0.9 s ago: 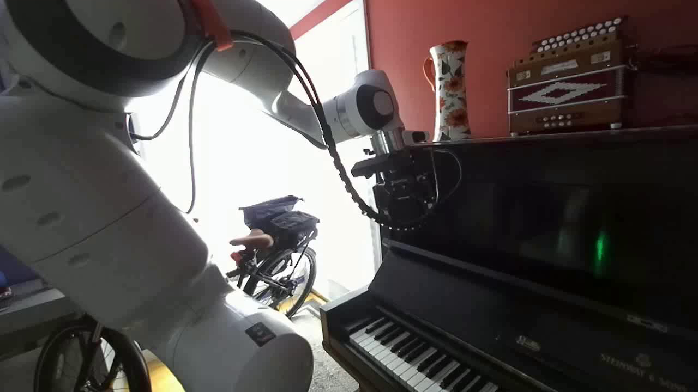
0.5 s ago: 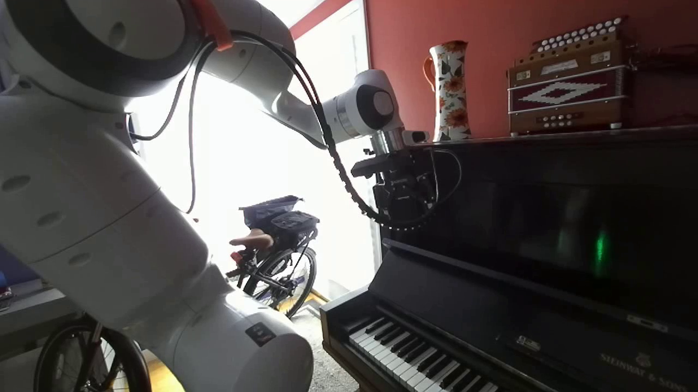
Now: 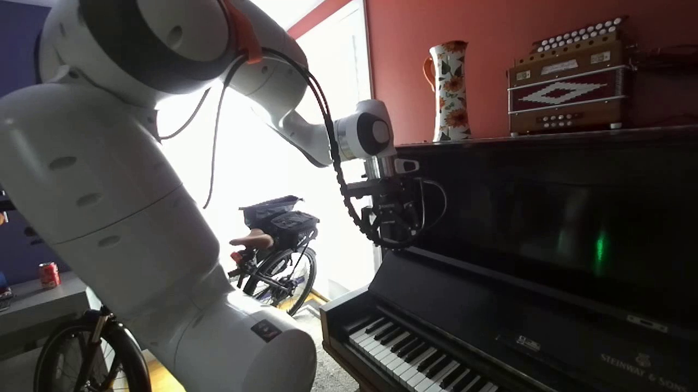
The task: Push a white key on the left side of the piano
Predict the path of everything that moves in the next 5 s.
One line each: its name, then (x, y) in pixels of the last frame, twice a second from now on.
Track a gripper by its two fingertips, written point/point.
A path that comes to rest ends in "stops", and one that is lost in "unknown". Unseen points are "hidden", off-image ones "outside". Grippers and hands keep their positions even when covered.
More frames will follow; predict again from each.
gripper: (415, 245)/(382, 246) (391, 292)/(360, 287) (385, 317)/(354, 310) (383, 320)/(353, 312) (378, 341)/(362, 336) (376, 344)/(376, 344) (378, 350)/(378, 350) (380, 356)/(380, 356) stops

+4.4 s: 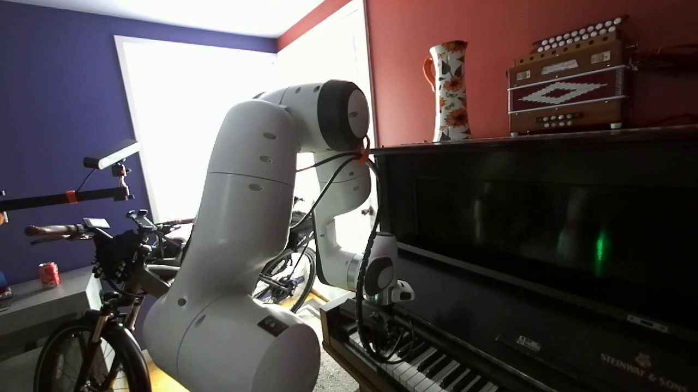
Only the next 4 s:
gripper: (380, 359)/(380, 359) (380, 359)/(380, 359) (382, 357)/(382, 357) (386, 348)/(385, 347) (396, 342)/(380, 334) (400, 328)/(374, 318) (399, 308)/(373, 300) (393, 288)/(367, 283) (384, 284)/(358, 280)

